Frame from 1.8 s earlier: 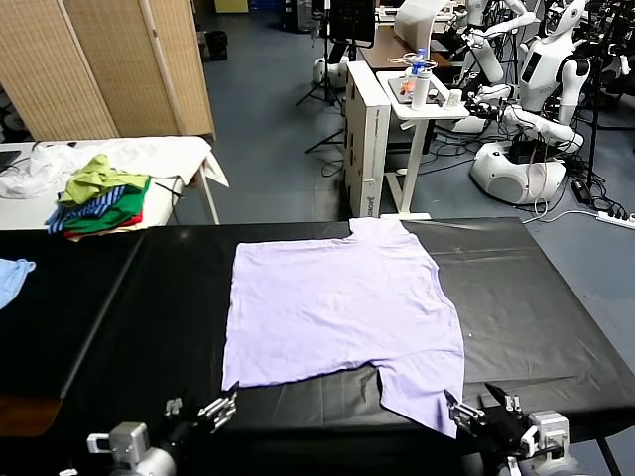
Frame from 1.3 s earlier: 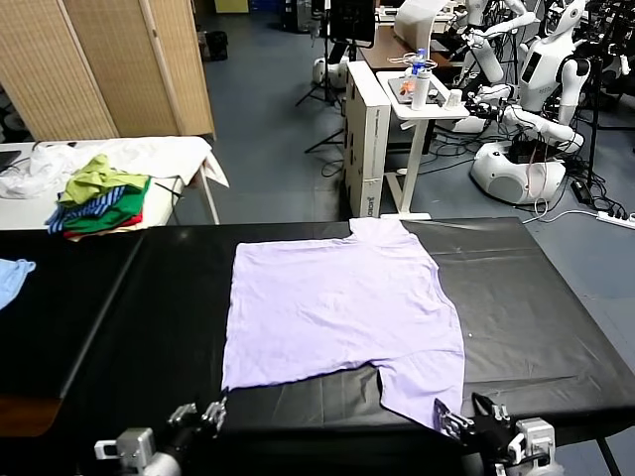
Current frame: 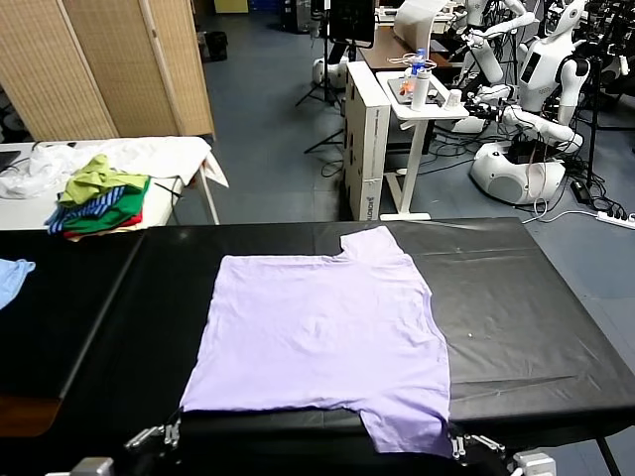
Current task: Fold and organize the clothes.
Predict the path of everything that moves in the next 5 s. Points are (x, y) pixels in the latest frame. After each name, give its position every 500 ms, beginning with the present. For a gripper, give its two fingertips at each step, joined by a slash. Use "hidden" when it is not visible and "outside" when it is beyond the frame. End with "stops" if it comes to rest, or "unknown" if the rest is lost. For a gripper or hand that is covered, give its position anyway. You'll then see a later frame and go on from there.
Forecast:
lavender T-shirt: (327, 338) (326, 328) (322, 308) (321, 306) (319, 303) (320, 302) (320, 302) (320, 302) (320, 303) (315, 311) (305, 328)
robot's left gripper: (184, 404)/(189, 404) (190, 365)/(194, 364) (196, 337)/(200, 337) (195, 333)/(199, 334) (197, 331)/(201, 331) (202, 320)/(206, 321) (176, 328)/(216, 331) (180, 349)/(221, 350) (193, 351)/(217, 351) (189, 368)/(193, 368) (170, 403)/(175, 403)
robot's right gripper: (428, 390)/(424, 390) (428, 331)/(424, 332) (413, 301)/(409, 302) (408, 297)/(405, 297) (409, 298)/(406, 298) (407, 301)/(401, 302) (434, 314)/(397, 322) (438, 336)/(403, 343) (423, 343)/(417, 344) (421, 362)/(417, 363) (414, 381)/(410, 383)

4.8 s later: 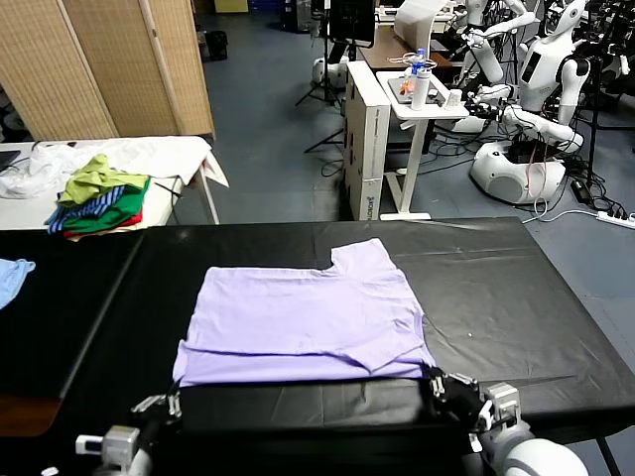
lavender T-shirt: (309, 322) (299, 336) (295, 342) (295, 342) (295, 342) (295, 342) (295, 342) (295, 342) (296, 341) (297, 342) (297, 346)
robot's left gripper: (177, 391)/(181, 392) (157, 412)/(175, 412) (134, 402)/(183, 403) (155, 338)/(197, 333) (167, 288)/(204, 285) (179, 280)/(214, 278) (178, 285)/(212, 281) (192, 286)/(206, 285) (202, 281)/(205, 280) (191, 278)/(194, 278) (185, 292)/(189, 292)
robot's right gripper: (417, 375)/(413, 377) (423, 382)/(397, 394) (430, 345)/(391, 360) (431, 280)/(394, 287) (410, 257)/(377, 264) (396, 258)/(364, 264) (393, 261)/(361, 266) (380, 264)/(367, 266) (375, 254)/(372, 254) (381, 249)/(378, 250) (398, 264)/(395, 265)

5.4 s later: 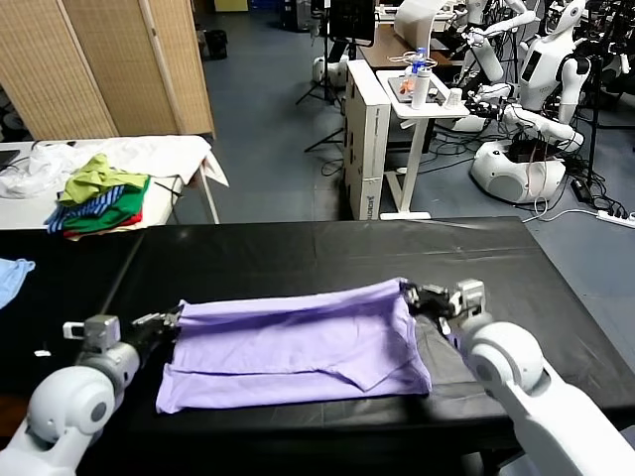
lavender T-shirt: (298, 349) (295, 356) (293, 362) (290, 366) (289, 368) (288, 368) (288, 368) (288, 368) (290, 364) stops
robot's left gripper: (184, 310)/(187, 310) (175, 338)/(178, 338) (169, 358)/(173, 358) (165, 370)/(170, 371) (138, 369)/(183, 370) (155, 339)/(196, 335) (159, 344)/(198, 339) (169, 347)/(188, 344) (182, 339)/(186, 338) (173, 333)/(191, 332) (137, 355)/(178, 347)
robot's right gripper: (399, 302)/(395, 304) (400, 333)/(397, 334) (401, 341)/(398, 342) (399, 344)/(395, 345) (414, 330)/(378, 347) (415, 299)/(379, 306) (408, 303)/(374, 307) (397, 305)/(379, 307) (396, 307)/(393, 307) (405, 311)/(378, 314) (426, 310)/(389, 316)

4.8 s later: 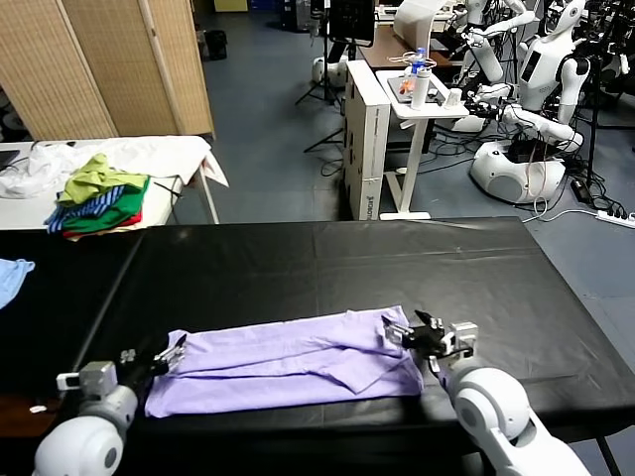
lavender T-shirt: (288, 363) (288, 362) (288, 362) (288, 362) (264, 364) (206, 368) (225, 366) (243, 363) (262, 361) stops
robot's left gripper: (148, 341)/(189, 337) (138, 374)/(178, 363) (149, 378)/(187, 364) (171, 372)/(181, 368) (150, 367)/(156, 365) (74, 355)/(81, 355) (159, 350)/(165, 349) (236, 336)/(241, 336) (281, 339)/(286, 339) (294, 344)/(299, 344) (299, 345)/(312, 345)
robot's right gripper: (419, 310)/(382, 316) (427, 311)/(390, 317) (427, 310)/(390, 315) (424, 311)/(386, 316) (422, 312)/(385, 317) (416, 316)/(380, 321) (428, 322)/(391, 326) (431, 327)/(393, 331) (430, 329)/(393, 332) (429, 331)/(392, 334) (416, 326)/(380, 333)

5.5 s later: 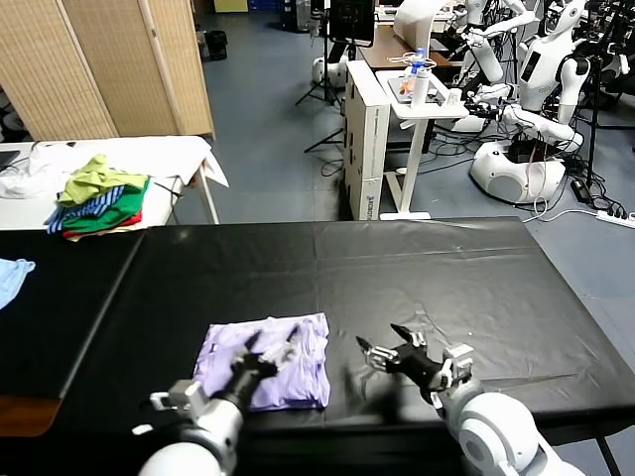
lavender T-shirt: (262, 364) (262, 364) (262, 364) (265, 363) (270, 362) (273, 361) (273, 361) (273, 361) (258, 359) (194, 353) (140, 345)
robot's left gripper: (258, 329)/(295, 326) (183, 329)/(224, 326) (177, 340)/(218, 336) (174, 345)/(216, 340) (177, 349)/(219, 342) (197, 347)/(234, 338) (206, 352)/(236, 339) (215, 356)/(236, 343) (217, 346)/(221, 345) (153, 332)/(159, 332) (85, 308)/(93, 309)
robot's right gripper: (381, 324)/(346, 338) (366, 319)/(331, 335) (323, 315)/(289, 330) (305, 325)/(302, 327) (325, 325)/(313, 330) (365, 318)/(329, 330) (375, 317)/(338, 330) (375, 319)/(338, 331) (376, 321)/(339, 332) (377, 322)/(341, 333) (375, 326)/(338, 337)

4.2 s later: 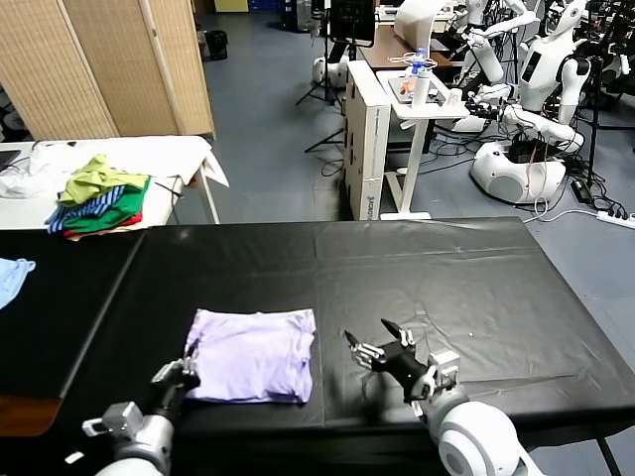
lavender T-shirt: (248, 357) (158, 351) (144, 344) (196, 348) (229, 355) (241, 358) (243, 358) (285, 353) (303, 350) stops
robot's left gripper: (198, 341)/(203, 340) (108, 322)/(115, 322) (135, 317)/(142, 317) (248, 336)/(253, 336) (293, 341)/(299, 341) (242, 312)/(282, 316) (201, 313)/(244, 317) (184, 318)/(228, 319) (181, 323)/(225, 321) (175, 327)/(219, 325) (166, 360)/(211, 357)
robot's right gripper: (377, 321)/(340, 333) (376, 321)/(339, 332) (376, 328)/(339, 339) (380, 330)/(343, 341) (375, 333)/(339, 344) (344, 343)/(309, 353) (308, 356)/(290, 361) (338, 351)/(335, 351) (372, 340)/(356, 344) (399, 320)/(363, 330) (422, 320)/(383, 332)

